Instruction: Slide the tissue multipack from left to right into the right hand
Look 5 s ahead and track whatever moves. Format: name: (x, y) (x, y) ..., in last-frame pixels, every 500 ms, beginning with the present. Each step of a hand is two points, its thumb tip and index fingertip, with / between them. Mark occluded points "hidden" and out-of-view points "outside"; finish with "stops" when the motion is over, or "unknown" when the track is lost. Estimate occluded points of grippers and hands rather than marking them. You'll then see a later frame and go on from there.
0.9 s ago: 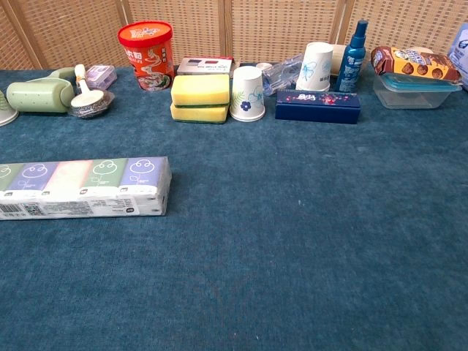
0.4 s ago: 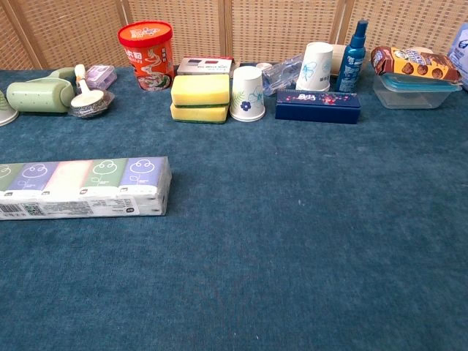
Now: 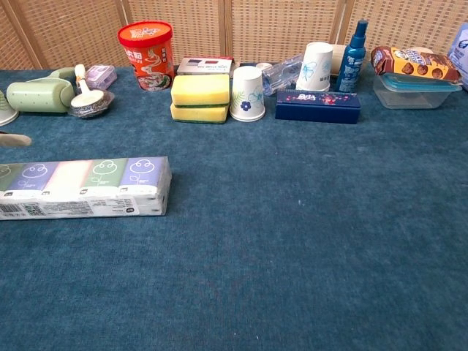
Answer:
pastel tissue multipack: (74, 188) (71, 190) (103, 158) (167, 128) (269, 120) (332, 120) (369, 122) (378, 121) (384, 120) (396, 119) (410, 116)
left robot hand: (0, 219)/(31, 141) (10, 222)/(33, 166) (40, 186)/(60, 132) (98, 149)/(118, 94) (192, 138)/(212, 81) (252, 140)/(266, 84) (284, 146)/(295, 88) (295, 147)/(303, 88) (290, 149)/(312, 70) (238, 142)/(270, 54) (75, 110)/(92, 28)
right robot hand: outside outside outside outside (467, 168)/(449, 57) (462, 170)/(418, 72) (434, 159)/(392, 66) (417, 155)/(396, 85) (416, 153)/(402, 88) (430, 152)/(417, 87) (446, 150)/(434, 83)

